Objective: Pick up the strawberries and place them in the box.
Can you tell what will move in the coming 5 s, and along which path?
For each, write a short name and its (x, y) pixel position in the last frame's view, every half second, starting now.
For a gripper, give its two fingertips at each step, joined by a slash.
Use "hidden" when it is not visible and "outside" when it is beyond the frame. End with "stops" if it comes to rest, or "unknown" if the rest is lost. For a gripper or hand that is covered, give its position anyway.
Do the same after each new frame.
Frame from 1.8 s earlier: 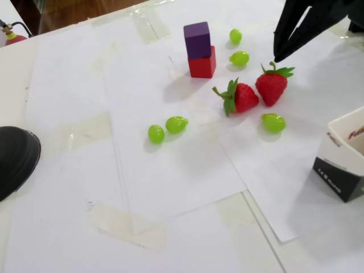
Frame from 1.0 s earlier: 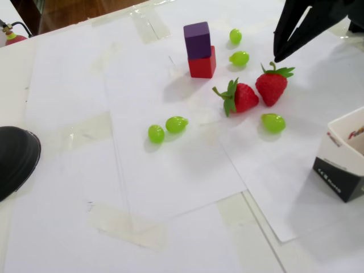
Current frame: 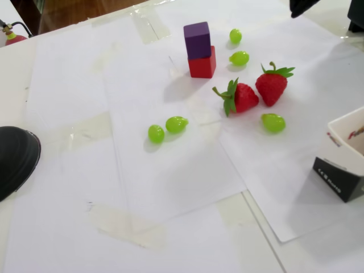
red strawberry with green leaves: (272, 85) (272, 85) (272, 85) (272, 85) (272, 85) (272, 85) (273, 85) (276, 78) (279, 66) (289, 42) (301, 17)
black robot gripper: (291, 11)/(293, 17) outside (333, 21)/(337, 27) (318, 32)/(330, 38) (288, 46)/(316, 57) (255, 59)/(299, 78) (250, 77)/(292, 95) (254, 78)/(292, 92) (259, 69)/(295, 79) (267, 49)/(306, 54) (309, 43)/(338, 47)

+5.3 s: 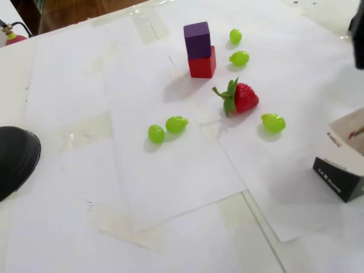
black robot gripper: (360, 68)/(363, 74) (362, 92)/(363, 101) (363, 117)/(363, 128) (315, 84)/(359, 98) (267, 52)/(354, 68) (218, 42)/(267, 62) (216, 67)/(258, 86) (221, 81)/(262, 99) (221, 91)/(258, 110) (224, 94)/(261, 114) (227, 97)/(258, 116)

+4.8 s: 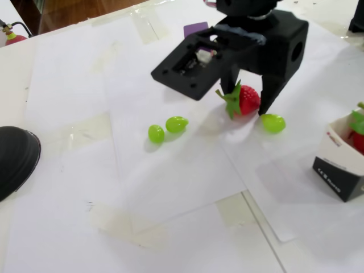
red strawberry with green leaves: (360, 132) (360, 132) (360, 132) (360, 132) (360, 133) (359, 139) (356, 138) (356, 139) (351, 141) stops
red strawberry with green leaves: (242, 100) (240, 101) (249, 43) (312, 71) (361, 100) (359, 122) (360, 116) (360, 113) (362, 126) stops
black and white cardboard box: (345, 155) (345, 155) (345, 155) (345, 155) (344, 154) (340, 150) (339, 149) stops
black robot gripper: (228, 96)/(261, 115) (226, 98)/(254, 117) (230, 41)/(270, 60) (299, 74)/(322, 92) (351, 109)/(363, 123) (339, 140)/(363, 149) (333, 130)/(363, 142) (333, 128)/(363, 140) (355, 129)/(363, 139) outside outside

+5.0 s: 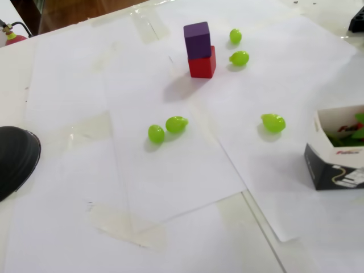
black robot gripper: outside outside (294, 2)/(295, 7) (292, 40)/(293, 46) (295, 61)/(297, 66) (292, 61)/(294, 66) (290, 61)/(293, 66) (294, 61)/(295, 66) (303, 61)/(305, 66) (306, 61)/(308, 66) (306, 61)/(308, 66)

